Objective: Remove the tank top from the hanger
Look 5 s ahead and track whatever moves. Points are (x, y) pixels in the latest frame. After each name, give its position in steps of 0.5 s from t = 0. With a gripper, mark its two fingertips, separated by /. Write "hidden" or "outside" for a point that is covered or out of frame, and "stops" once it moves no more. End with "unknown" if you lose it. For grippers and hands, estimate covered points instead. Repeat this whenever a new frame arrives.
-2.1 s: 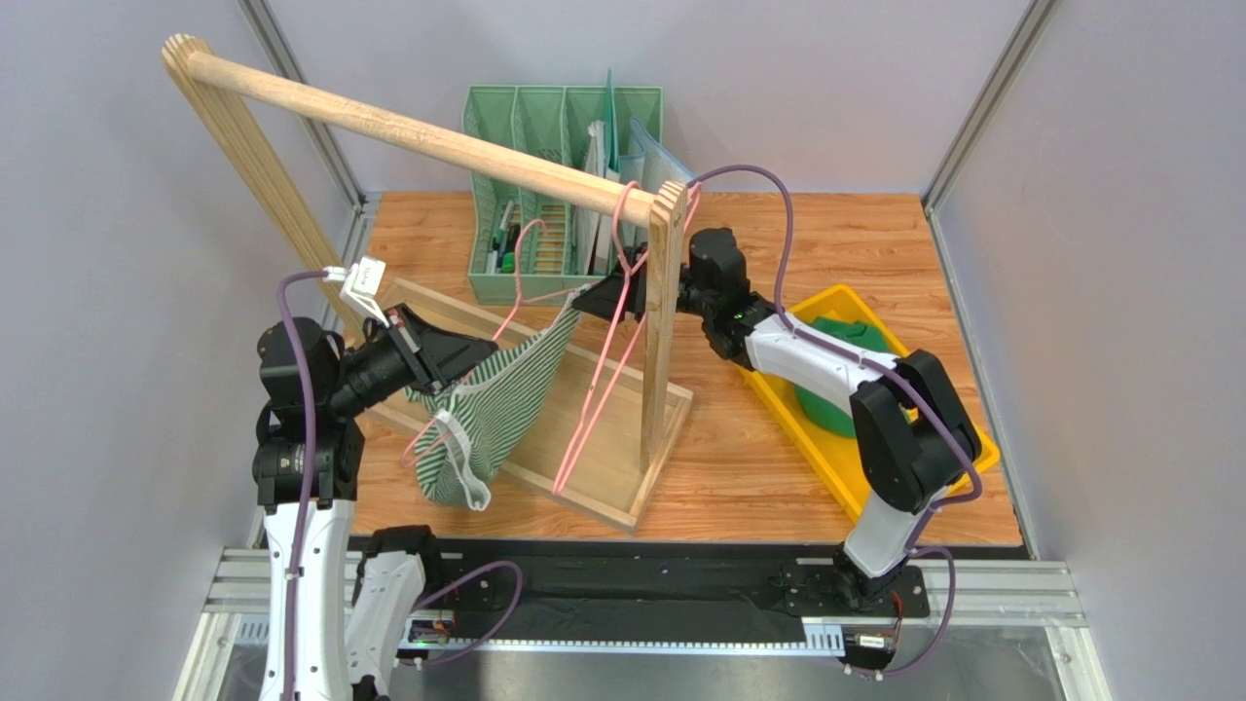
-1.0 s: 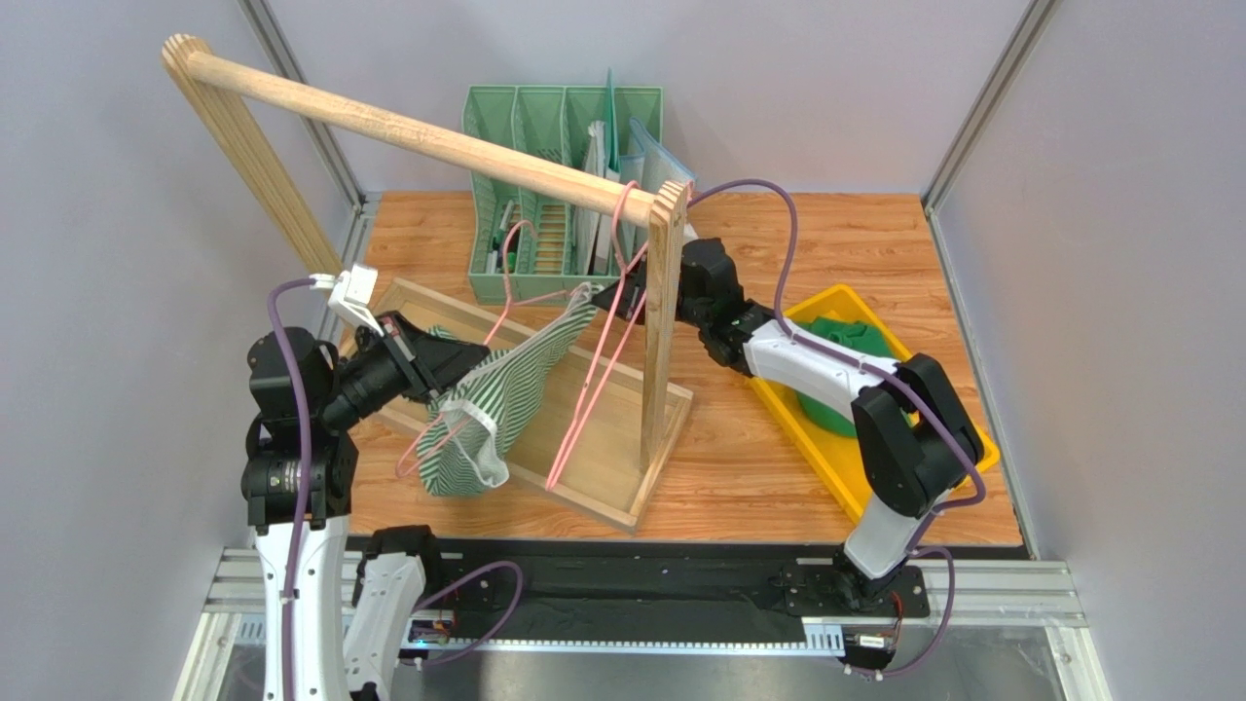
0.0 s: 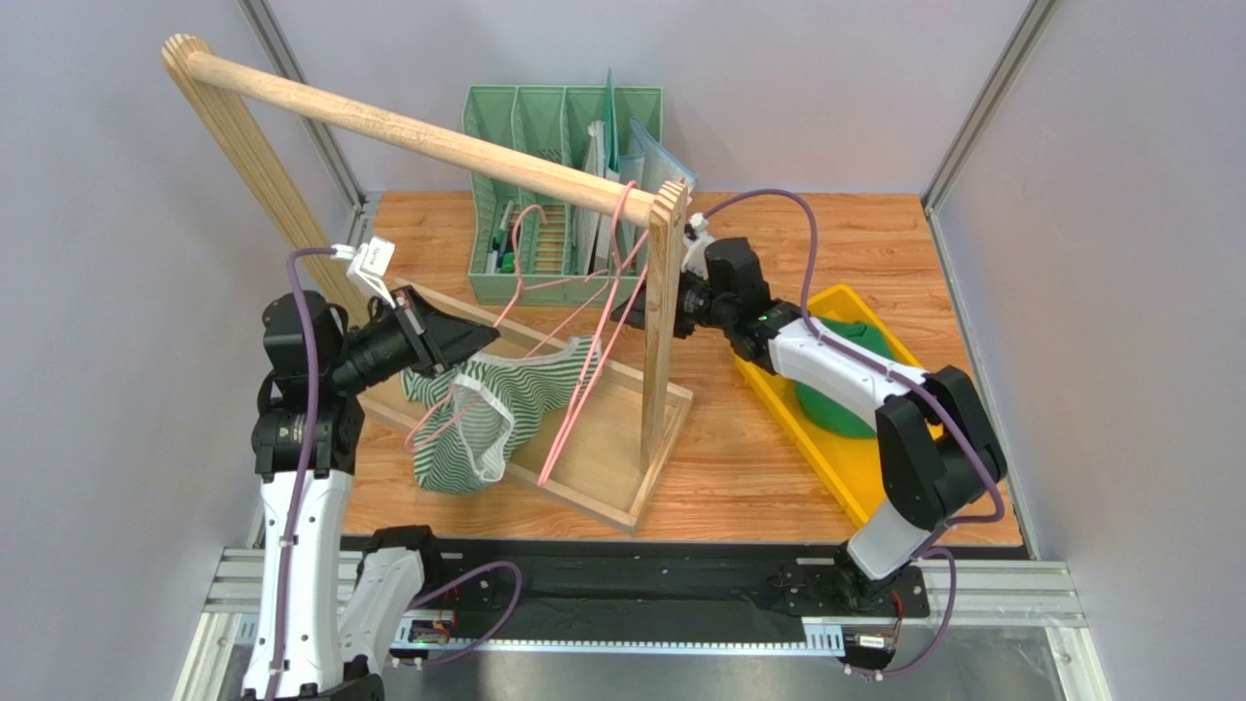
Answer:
green and white striped tank top: (487, 411) (489, 421) (480, 413) (472, 415) (470, 419) (471, 436) (475, 436) (481, 432) (489, 423) stops
pink wire hanger: (510, 339) (533, 341) (495, 360) (462, 373) (453, 387) (436, 403) (436, 407) (454, 386) (478, 360) stops
robot's left gripper: (497, 332)/(497, 332) (519, 339)/(519, 339) (486, 358)/(486, 358) (453, 369)/(453, 369) (438, 388)/(438, 388) (432, 402)/(432, 402) (441, 401)/(441, 401) (439, 381)/(444, 382) (350, 423)/(396, 430) (429, 458)/(468, 465) (471, 447)/(503, 449)
robot's right gripper: (615, 314)/(633, 319) (648, 307)/(672, 313) (671, 359)/(706, 356) (673, 475)/(701, 438) (511, 493)/(542, 424) (423, 389)/(471, 337) (437, 348)/(468, 316) (456, 305)/(456, 305) (480, 275)/(480, 275) stops

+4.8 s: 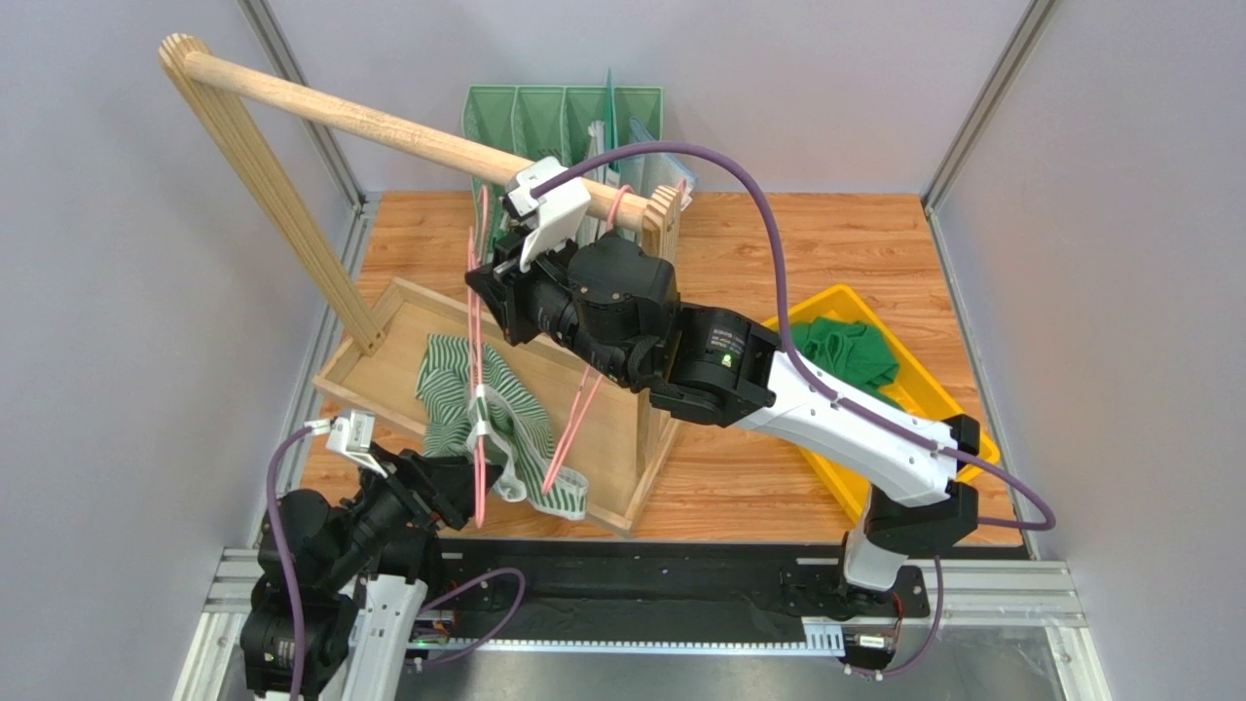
green and white striped tank top: (489, 423) (498, 417) (497, 451) (477, 494) (470, 505) (477, 454) (497, 385) (500, 395) stops
pink wire hanger: (477, 356) (479, 358) (488, 353) (485, 345) (497, 360) (519, 375) (516, 392) (510, 399) (500, 379) stops
robot's left gripper: (465, 458)/(498, 463) (489, 432)/(491, 432) (430, 463)/(430, 463) (391, 501)/(391, 501) (372, 467)/(372, 467) (443, 288)/(443, 288) (486, 309)/(486, 309) (438, 361)/(479, 354) (449, 385)/(480, 418) (481, 382)/(501, 413) (493, 380)/(505, 392)
robot's right gripper: (477, 271)/(477, 271) (476, 274)/(476, 274) (491, 263)/(491, 263) (502, 259)/(502, 259) (494, 267)/(494, 267) (530, 290)/(530, 290) (509, 318)/(509, 318) (501, 320)/(501, 320) (504, 297)/(504, 297) stops

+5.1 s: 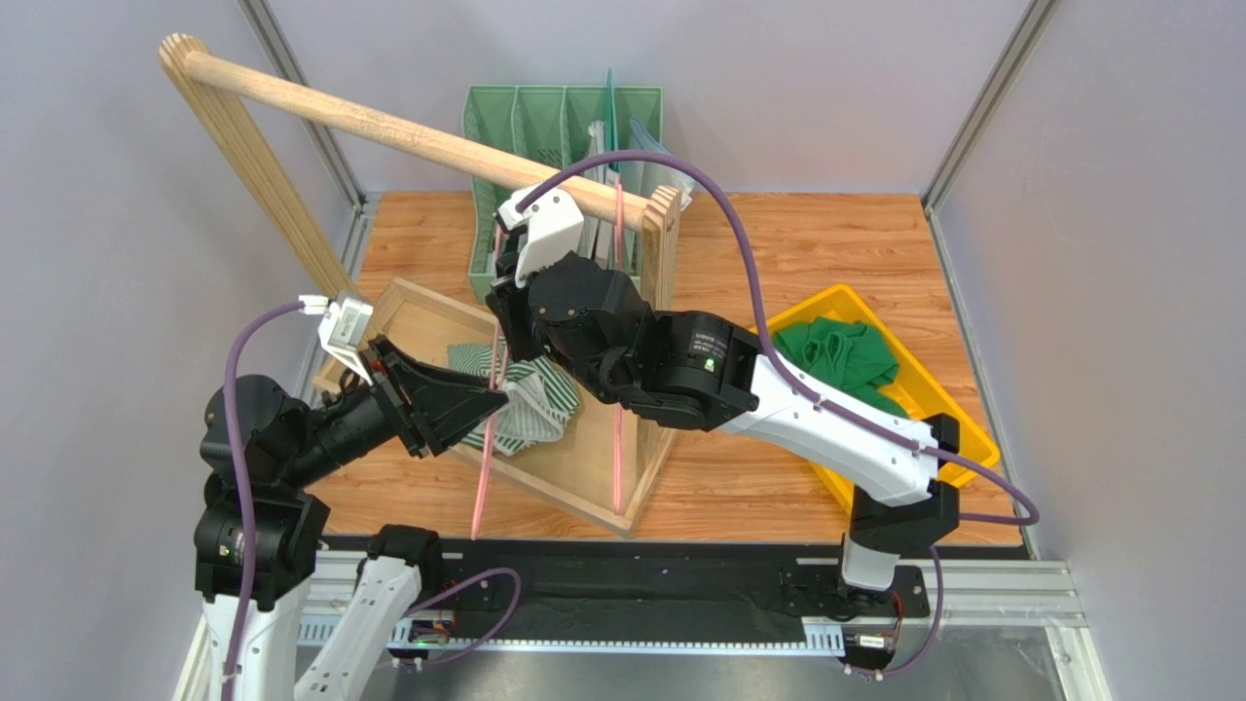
pink wire hanger: (493, 374) (510, 376) (516, 376) (508, 376) (500, 380) (492, 375) (480, 355) (508, 294) (519, 270) (512, 273) (492, 284)
robot's left gripper: (495, 381)/(505, 391) (504, 384)/(504, 384) (505, 373)/(514, 381) (505, 370)/(510, 380) (507, 366)/(510, 371) (506, 359)/(506, 359) (507, 356)/(507, 356) (521, 283)/(521, 283) (525, 261)/(525, 261) (531, 272)/(531, 272) (510, 307)/(519, 301)
robot's right gripper: (500, 293)/(500, 293) (503, 308)/(503, 308) (508, 295)/(508, 295) (498, 298)/(498, 298) (489, 299)/(489, 299) (479, 297)/(479, 297) (523, 328)/(567, 301) (666, 311)/(697, 275) (651, 344)/(683, 306) (653, 349)/(686, 312) (669, 398)/(707, 360)

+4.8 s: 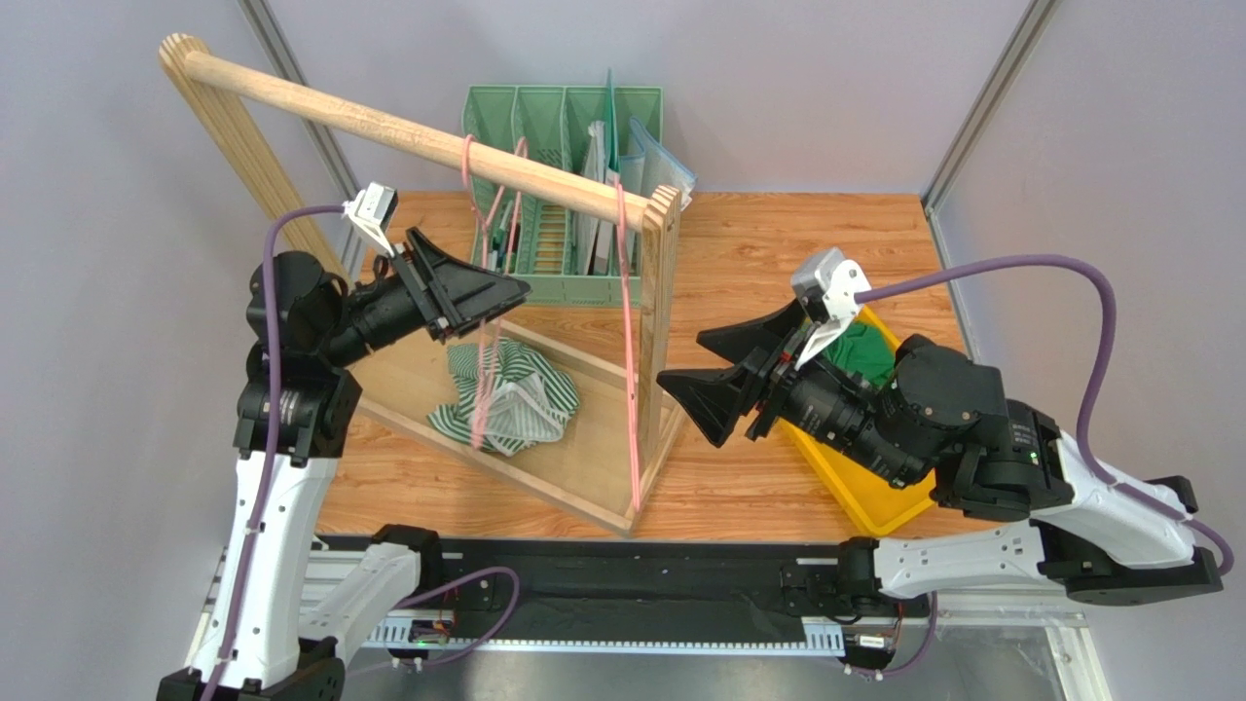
green and white striped tank top: (504, 399) (504, 399) (504, 399) (504, 399) (504, 399) (506, 398) (511, 397) (516, 402) (521, 414) (533, 445) (556, 464)
pink wire hanger: (627, 341) (625, 341) (614, 338) (613, 326) (614, 306) (618, 303) (616, 314) (630, 320) (635, 333) (635, 333) (619, 337)
robot's left gripper: (521, 294)/(527, 285) (479, 347)/(495, 353) (456, 379)/(480, 385) (449, 400)/(475, 406) (448, 403)/(475, 409) (448, 403)/(475, 409) (447, 405)/(474, 412) (451, 411)/(477, 416) (453, 410)/(478, 414) stops
robot's right gripper: (662, 372)/(699, 335) (659, 488)/(691, 447) (556, 523)/(588, 473) (487, 471)/(531, 427) (486, 445)/(528, 406) (480, 429)/(520, 392) (515, 409)/(521, 404) (533, 411)/(533, 411) (539, 442)/(539, 442) (545, 508)/(545, 508) (603, 523)/(603, 523)

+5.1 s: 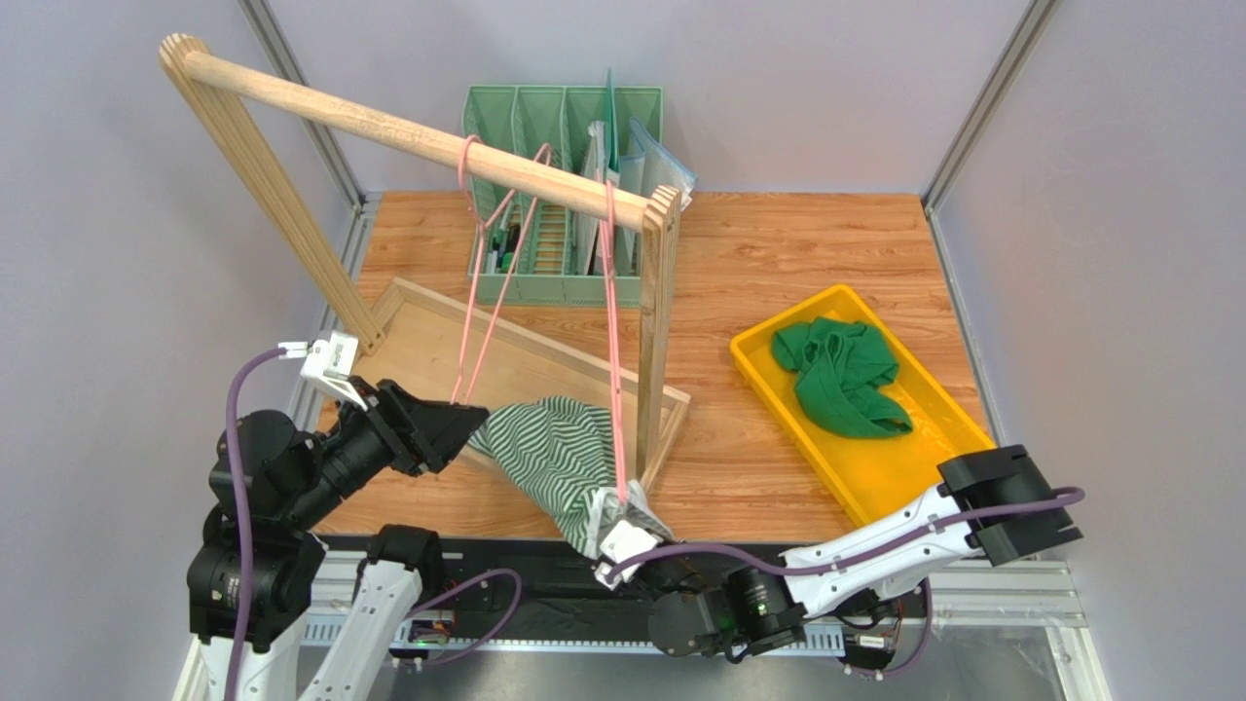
green and white striped tank top: (563, 467) (598, 448) (646, 429) (724, 394) (814, 334) (870, 305) (884, 344) (858, 391) (848, 399) stops
robot's left gripper: (459, 405)/(485, 407) (459, 404)/(485, 407) (428, 411)/(456, 418) (410, 417)/(441, 422) (406, 420)/(439, 425) (408, 418)/(440, 422) (409, 418)/(441, 423) (421, 420)/(452, 424) (410, 426)/(442, 430) stops
robot's right gripper: (616, 520)/(616, 520) (697, 453)/(697, 453) (763, 365)/(763, 365) (819, 264)/(819, 264) (914, 171)/(914, 171) (988, 179)/(988, 179) (1025, 243)/(1025, 243) (966, 334)/(966, 334) (906, 392)/(906, 392) (889, 413)/(896, 422) (901, 400)/(935, 454)

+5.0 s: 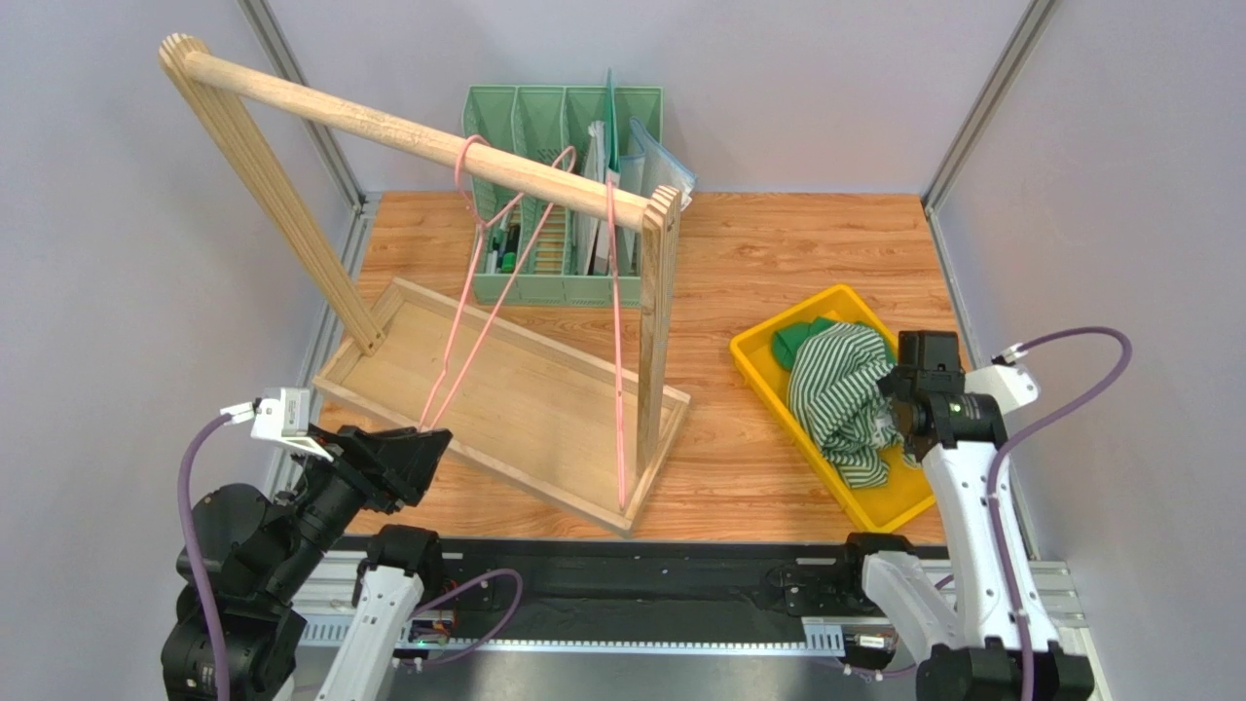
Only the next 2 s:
robot's left gripper: (415, 428)/(446, 429) (427, 439)/(455, 435) (476, 433)/(498, 425) (510, 431)/(524, 421) (518, 438)/(531, 428)
robot's right gripper: (907, 396)/(940, 451) (845, 334)/(899, 371) (732, 388)/(776, 396) (708, 441)/(735, 443) (732, 424)/(751, 428)

